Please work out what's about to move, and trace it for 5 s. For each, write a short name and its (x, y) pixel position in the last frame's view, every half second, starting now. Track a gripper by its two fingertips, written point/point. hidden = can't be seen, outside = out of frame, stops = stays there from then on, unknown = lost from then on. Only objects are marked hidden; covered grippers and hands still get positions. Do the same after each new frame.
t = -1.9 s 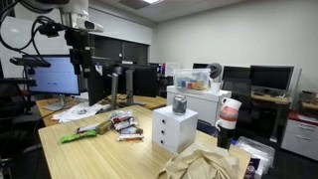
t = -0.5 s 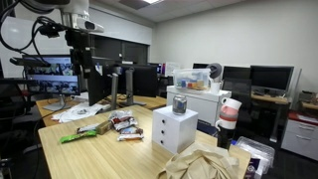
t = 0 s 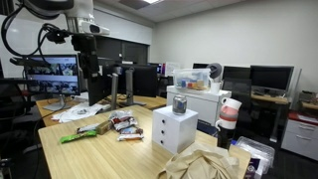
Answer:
gripper: (94, 82)/(87, 79) (106, 90)/(100, 86) (116, 103)/(111, 96) (123, 108)/(118, 101) (123, 110)/(118, 102) (135, 118)/(128, 109) (149, 120)/(138, 112) (159, 121)/(146, 114) (159, 121)/(146, 114) (158, 121)/(145, 113) (162, 125)/(149, 117)

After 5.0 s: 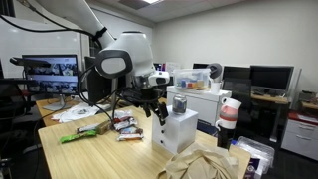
gripper: (162, 125)/(149, 117) (163, 123)/(151, 116) (166, 127)/(154, 119) (170, 128)/(157, 120) (169, 126)/(156, 118) (166, 127)/(154, 119) (169, 128)/(155, 121) (171, 127)/(157, 121) (171, 127)/(156, 121) (169, 129)/(156, 122) (172, 127)/(158, 120)

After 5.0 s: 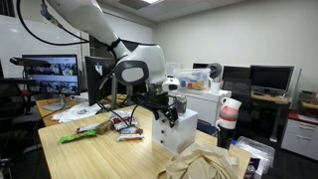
small white drawer cabinet: (175, 129) (175, 129) (175, 129) (175, 129) (175, 129) (175, 129) (172, 129) (170, 129) stops
gripper: (172, 127)/(158, 120) (171, 127)/(158, 120) (170, 126)/(159, 121) (166, 125)/(162, 123) (165, 125)/(163, 124) (165, 125)/(162, 124) (161, 125)/(159, 124) (158, 126)/(156, 125) stops

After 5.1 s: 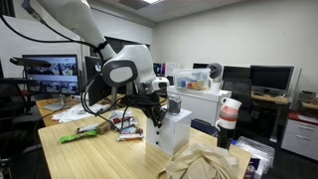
small white drawer cabinet: (168, 130) (164, 130) (159, 128) (157, 126) (159, 128) (158, 129) (153, 129) (148, 128) stops
silver can: (174, 105) (169, 104) (161, 106) (154, 110) (162, 105) (158, 106) (152, 106) (146, 105) stops
white and orange snack bar: (130, 137) (130, 137) (129, 137) (129, 138) (129, 138) (129, 138) (126, 137) (123, 137) stops
gripper: (159, 127)/(157, 126) (155, 127)/(152, 127) (146, 131)/(143, 130) (143, 132)/(140, 131) (150, 124)/(147, 123) (143, 128)/(141, 127) (140, 128)/(138, 127) (132, 127)/(129, 126) (129, 134)/(122, 131) (136, 133)/(123, 127) (140, 129)/(126, 122)

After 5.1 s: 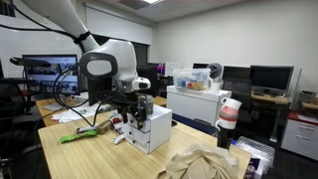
gripper: (140, 128)/(127, 123) (135, 127)/(129, 125) (132, 127)/(129, 126) (129, 128)/(126, 126) (130, 127)/(119, 123) (129, 112)/(115, 107) (126, 107)/(118, 104) (121, 109)/(121, 109) (119, 114)/(119, 114) (122, 111)/(122, 111) (123, 111)/(123, 110)

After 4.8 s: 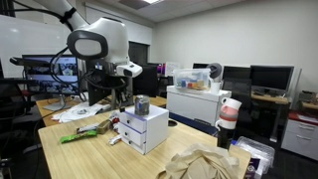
silver can: (142, 105) (142, 105) (142, 105) (142, 105) (142, 105) (143, 105) (143, 105) (144, 105) (150, 106) stops
gripper: (122, 111)/(122, 111) (126, 107)/(126, 107) (127, 108)/(127, 108) (126, 109)/(126, 109) (124, 110)/(124, 110) (126, 113)/(126, 113) (128, 114)/(128, 114) (131, 114)/(131, 114) (136, 115)/(136, 115) stops

